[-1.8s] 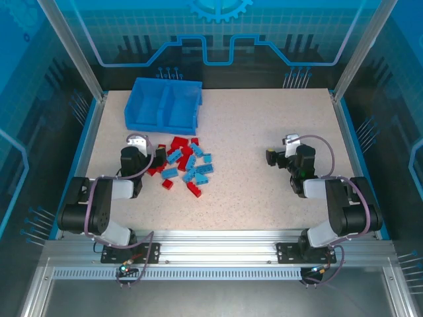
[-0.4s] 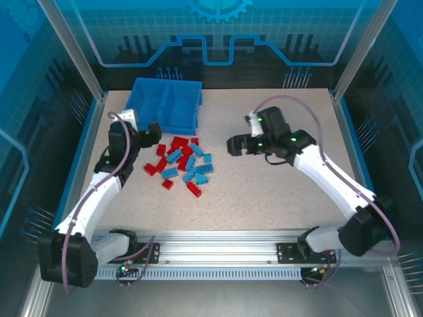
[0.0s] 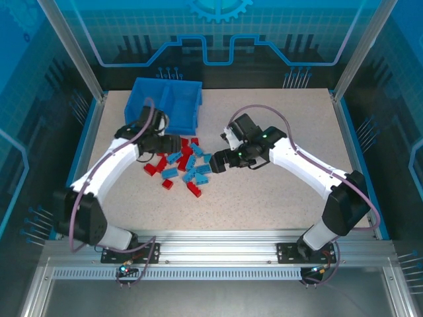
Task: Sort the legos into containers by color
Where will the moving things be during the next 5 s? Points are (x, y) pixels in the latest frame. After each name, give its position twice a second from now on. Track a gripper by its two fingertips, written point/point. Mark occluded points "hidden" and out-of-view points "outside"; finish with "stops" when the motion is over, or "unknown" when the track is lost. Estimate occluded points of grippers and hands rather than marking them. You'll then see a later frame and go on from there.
long blue lego brick: (174, 156) (174, 156) (175, 156) hidden (147, 109) (148, 111) (148, 112) (148, 112) (148, 112) hidden hidden
robot's left gripper: (157, 145)/(176, 145) (167, 150)/(181, 153) (173, 155)/(178, 156) (160, 116)/(165, 116) (138, 94)/(143, 94) (139, 98)/(148, 96) (130, 131)/(139, 125) (142, 177)/(152, 166) (146, 176)/(153, 169) (156, 140)/(163, 136) (171, 107)/(178, 106)
robot's right gripper: (214, 168)/(235, 163) (218, 168)/(239, 163) (218, 168)/(239, 163) (219, 161)/(241, 157) (220, 161)/(243, 157) (221, 161)/(244, 156) (213, 160)/(235, 156) (207, 159)/(230, 154) (209, 159)/(231, 154) (202, 158)/(224, 153) (205, 157)/(227, 152)

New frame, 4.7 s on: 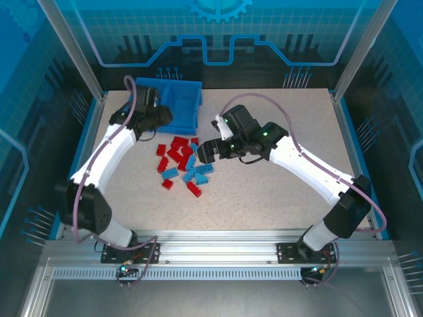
long red lego brick: (194, 190) (194, 190) (194, 190) (194, 190) hidden hidden hidden (181, 119) stops
robot's left gripper: (161, 119)/(168, 116) (175, 108)/(183, 106) (173, 106)/(184, 103) (148, 118)/(161, 117) (144, 152)/(163, 156) (143, 152)/(166, 158) (135, 148)/(160, 154) (136, 149)/(161, 155) (139, 150)/(163, 156) (147, 172)/(169, 163) (159, 185)/(178, 175)
robot's right gripper: (201, 156)/(223, 150) (207, 157)/(229, 152) (209, 155)/(232, 151) (197, 172)/(214, 165) (191, 196)/(201, 189) (195, 191)/(199, 188) (183, 133)/(188, 131) (179, 124)/(185, 121) (177, 120)/(185, 116) (203, 131)/(217, 125) (209, 157)/(226, 151)

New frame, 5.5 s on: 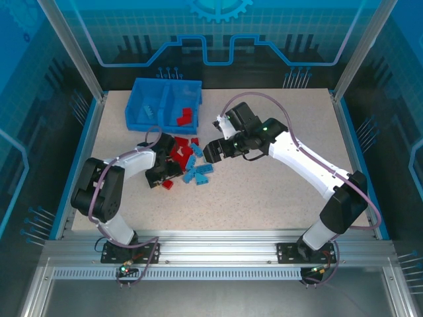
robot's left gripper: (158, 183)/(176, 176) (159, 178)/(172, 173) (142, 125)/(155, 118) (141, 111)/(151, 103) (134, 118)/(150, 102) (139, 146)/(162, 143) (141, 157)/(163, 162) (142, 154)/(165, 160) stops
robot's right gripper: (207, 156)/(225, 150) (205, 157)/(221, 152) (203, 154)/(219, 149) (210, 154)/(228, 149) (209, 155)/(226, 150) (200, 154)/(215, 150) (194, 144)/(209, 141) (190, 142)/(202, 141) (191, 141)/(200, 141) (197, 142)/(204, 141) (178, 104)/(185, 102)

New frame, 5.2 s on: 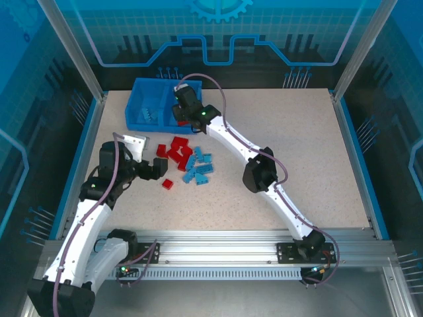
long red lego brick: (161, 160) (161, 160) (161, 160) (161, 160) (163, 164) (164, 162) hidden hidden (180, 104) stops
robot's left gripper: (143, 154)/(165, 160) (141, 155)/(164, 158) (143, 161)/(163, 149) (153, 163)/(167, 157) (162, 167)/(168, 165) (165, 147)/(170, 146) (178, 103)/(183, 102) (172, 109)/(183, 107) (188, 137)/(199, 134) (195, 155)/(205, 151) (194, 154)/(204, 152)
robot's right gripper: (177, 109)/(185, 106) (174, 103)/(187, 100) (195, 121)/(215, 109) (206, 156)/(225, 145) (203, 156)/(221, 148) (203, 156)/(221, 148) (210, 152)/(229, 145) (217, 152)/(237, 145) (217, 151)/(239, 146) (228, 151)/(249, 147) (230, 151)/(251, 148)

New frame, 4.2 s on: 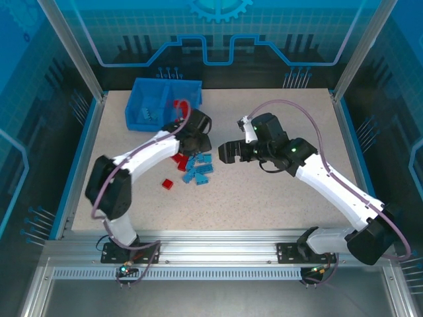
long blue lego brick: (199, 154) (200, 155) (201, 155) (202, 156) hidden hidden hidden hidden (151, 98) stops
long blue lego brick: (191, 162) (189, 164) (188, 166) (186, 168) (185, 169) stops
robot's left gripper: (194, 149)/(205, 146) (196, 153)/(206, 150) (194, 153)/(205, 151) (197, 156)/(204, 155) (194, 138)/(202, 136) (143, 103)/(150, 100) (136, 104)/(148, 98) (160, 117)/(172, 109) (198, 158)/(214, 154) (204, 159)/(218, 156) (205, 162)/(212, 161)
robot's right gripper: (221, 151)/(242, 147) (229, 151)/(250, 147) (230, 152)/(251, 149) (229, 153)/(250, 150) (227, 154)/(247, 151) (228, 153)/(249, 150) (230, 153)/(251, 150) (227, 154)/(248, 153) (237, 152)/(259, 154) (240, 151)/(261, 154) (237, 155)/(257, 156)

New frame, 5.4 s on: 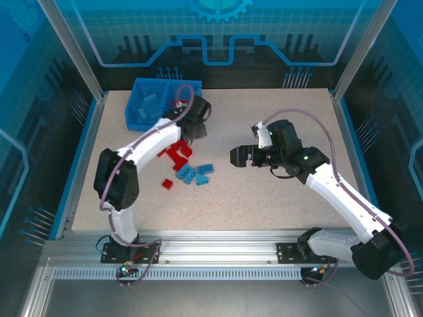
red lego brick: (160, 151) (160, 151) (160, 151) (160, 151) (160, 151) (153, 145) (147, 141) (147, 141) (147, 141) (147, 141) hidden
long red lego brick: (174, 155) (174, 155) (174, 155) (174, 155) (174, 155) (166, 167) (162, 176) stops
red lego brick: (186, 151) (186, 151) (186, 151) (186, 151) hidden hidden hidden hidden hidden hidden (180, 118)
robot's left gripper: (190, 134)/(197, 132) (143, 94)/(150, 91) (142, 98)/(152, 91) (132, 95)/(142, 88) (133, 149)/(154, 147) (142, 163)/(162, 159) (142, 161)/(162, 158) (136, 162)/(158, 158) (136, 162)/(157, 158) (130, 167)/(150, 156) (133, 152)/(151, 139)
robot's right gripper: (231, 156)/(251, 154) (232, 155)/(252, 154) (233, 154)/(254, 153) (202, 153)/(223, 147) (183, 156)/(198, 149) (182, 155)/(191, 150) (185, 149)/(190, 146) (168, 105)/(175, 102) (170, 116)/(179, 110) (168, 111)/(182, 101) (192, 148)/(208, 131)

